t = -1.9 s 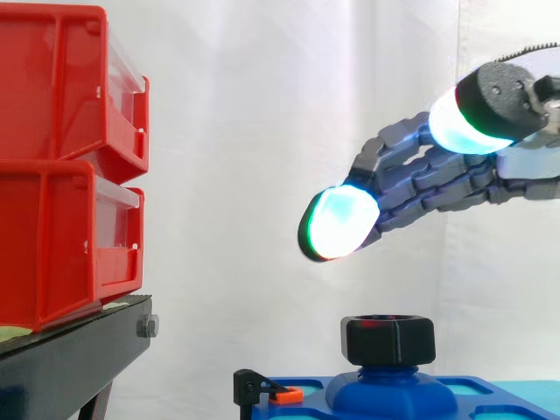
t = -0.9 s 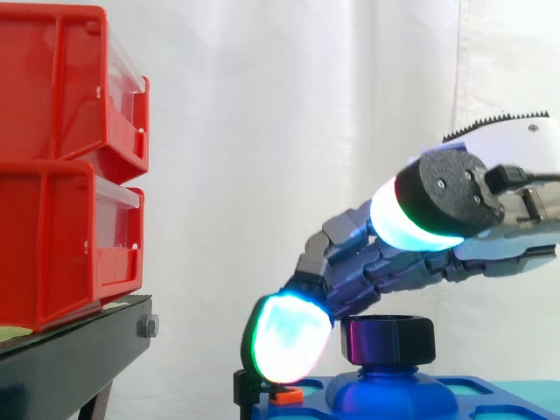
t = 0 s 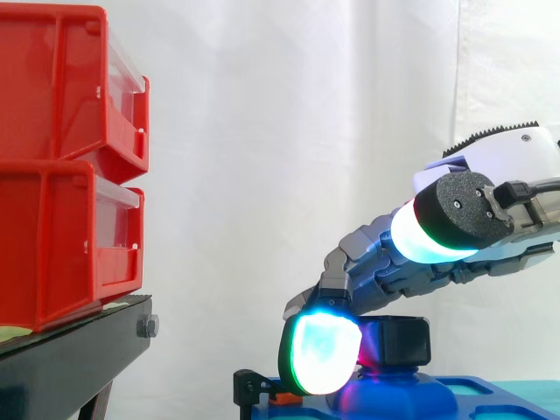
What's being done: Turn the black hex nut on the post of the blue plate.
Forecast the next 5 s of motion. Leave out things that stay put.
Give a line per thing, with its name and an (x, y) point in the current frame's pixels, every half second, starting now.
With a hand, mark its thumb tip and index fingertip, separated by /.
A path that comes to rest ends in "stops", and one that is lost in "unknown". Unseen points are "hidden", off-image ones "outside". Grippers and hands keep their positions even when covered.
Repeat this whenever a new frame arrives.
five-fingered robot hand: (421, 233)/(320, 387) (417, 212)/(314, 368) (416, 209)/(315, 359) (416, 209)/(315, 349) (424, 218)/(319, 344) (436, 220)/(334, 339) (436, 199)/(346, 323) (405, 178)/(310, 304) (406, 209)/(307, 344) (408, 214)/(307, 354) (411, 218)/(309, 358)

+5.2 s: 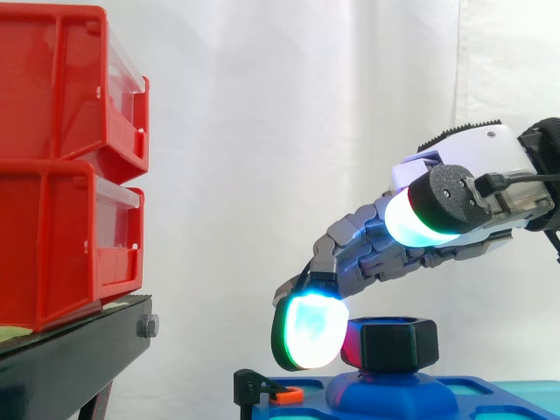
five-fingered robot hand: (413, 220)/(310, 360) (418, 228)/(311, 363) (426, 233)/(315, 359) (441, 236)/(336, 358) (449, 226)/(354, 350) (437, 182)/(342, 306) (401, 166)/(299, 302) (409, 206)/(301, 349) (425, 236)/(313, 380) (429, 231)/(316, 369) (432, 230)/(315, 359)

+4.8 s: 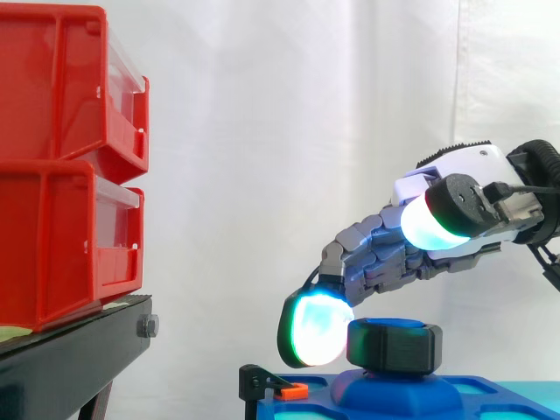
five-fingered robot hand: (428, 224)/(314, 359) (437, 238)/(317, 360) (446, 243)/(327, 361) (452, 236)/(345, 356) (446, 201)/(342, 323) (412, 150)/(301, 277) (409, 172)/(286, 314) (425, 209)/(305, 339) (430, 234)/(308, 351) (439, 246)/(313, 353) (451, 246)/(334, 345)

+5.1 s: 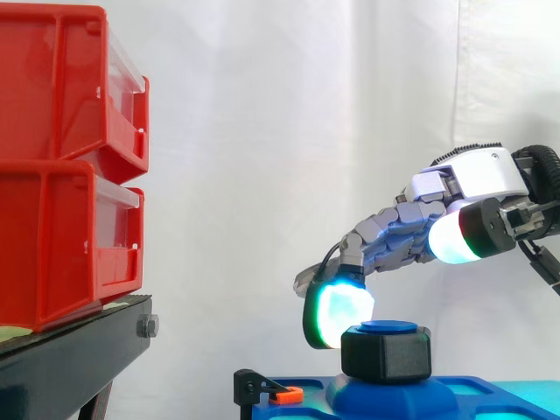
five-fingered robot hand: (453, 245)/(339, 343) (458, 227)/(349, 320) (439, 204)/(331, 291) (427, 201)/(314, 291) (429, 216)/(311, 315) (431, 231)/(307, 338) (434, 243)/(307, 352) (435, 257)/(304, 362) (435, 264)/(303, 369) (435, 275)/(303, 375) (436, 276)/(304, 373)

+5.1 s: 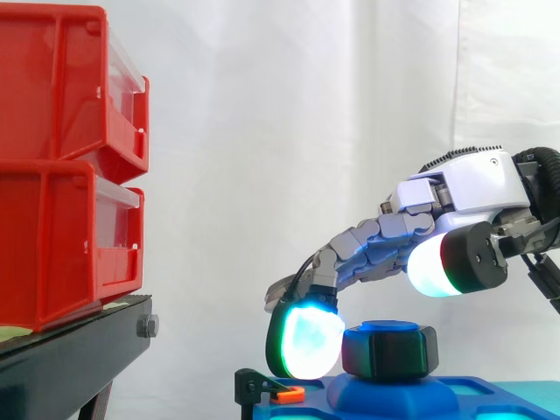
five-fingered robot hand: (437, 276)/(304, 373) (444, 277)/(315, 367) (445, 260)/(323, 348) (433, 212)/(312, 301) (417, 205)/(290, 301) (426, 239)/(290, 342) (440, 255)/(300, 363) (430, 300)/(305, 383) (430, 304)/(305, 382) (426, 286)/(301, 367) (417, 242)/(286, 334)

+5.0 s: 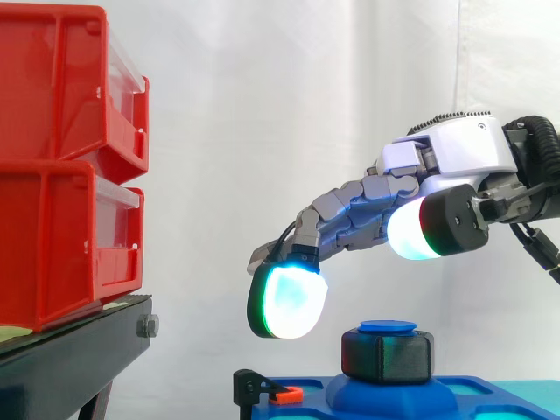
five-fingered robot hand: (417, 239)/(285, 332) (437, 264)/(306, 360) (442, 294)/(312, 376) (444, 307)/(310, 379) (449, 322)/(308, 382) (464, 353)/(308, 382) (477, 404)/(310, 382) (463, 391)/(312, 381) (465, 394)/(313, 380) (465, 393)/(314, 379) (466, 335)/(312, 369)

